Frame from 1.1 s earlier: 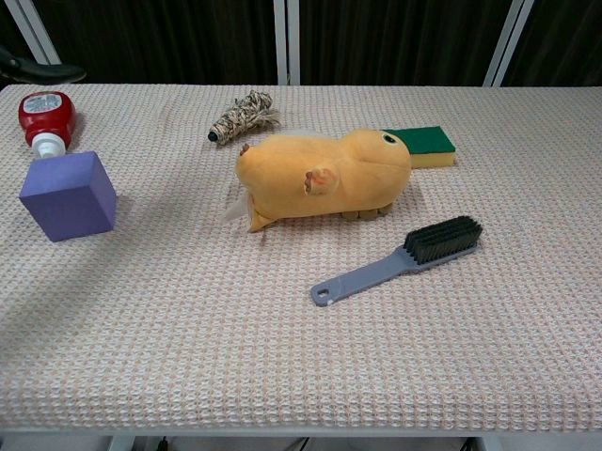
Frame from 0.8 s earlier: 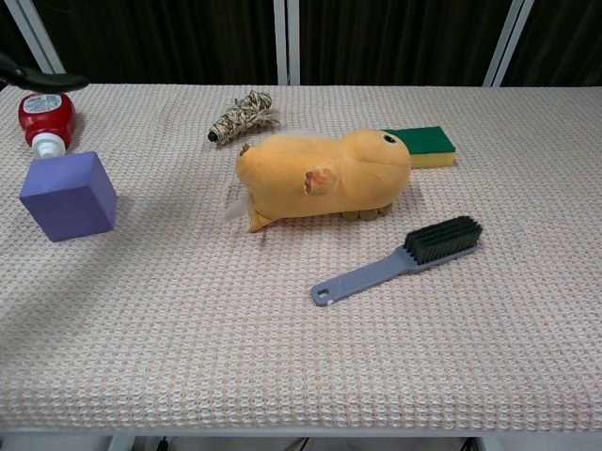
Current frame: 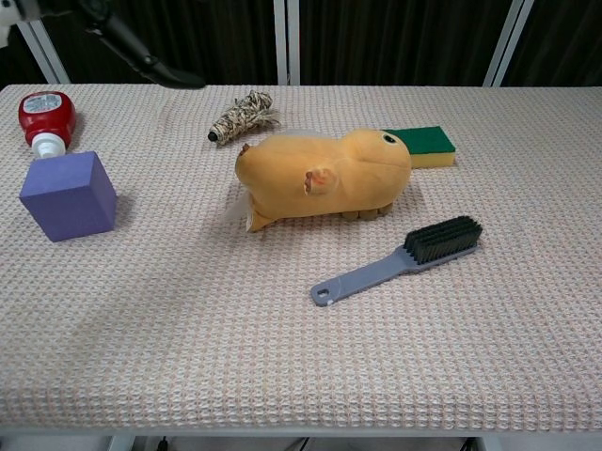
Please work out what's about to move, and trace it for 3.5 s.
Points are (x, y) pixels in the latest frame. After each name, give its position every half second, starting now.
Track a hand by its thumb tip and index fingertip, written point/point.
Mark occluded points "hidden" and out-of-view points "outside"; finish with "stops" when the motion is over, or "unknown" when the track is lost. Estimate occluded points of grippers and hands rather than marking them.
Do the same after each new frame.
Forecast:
five-fingered robot hand: (203, 83)/(201, 2) (379, 115)/(378, 80) (416, 143)/(404, 119) (406, 184)/(399, 151) (399, 206)/(396, 167) (396, 215)/(394, 174) (405, 134)/(396, 92) outside

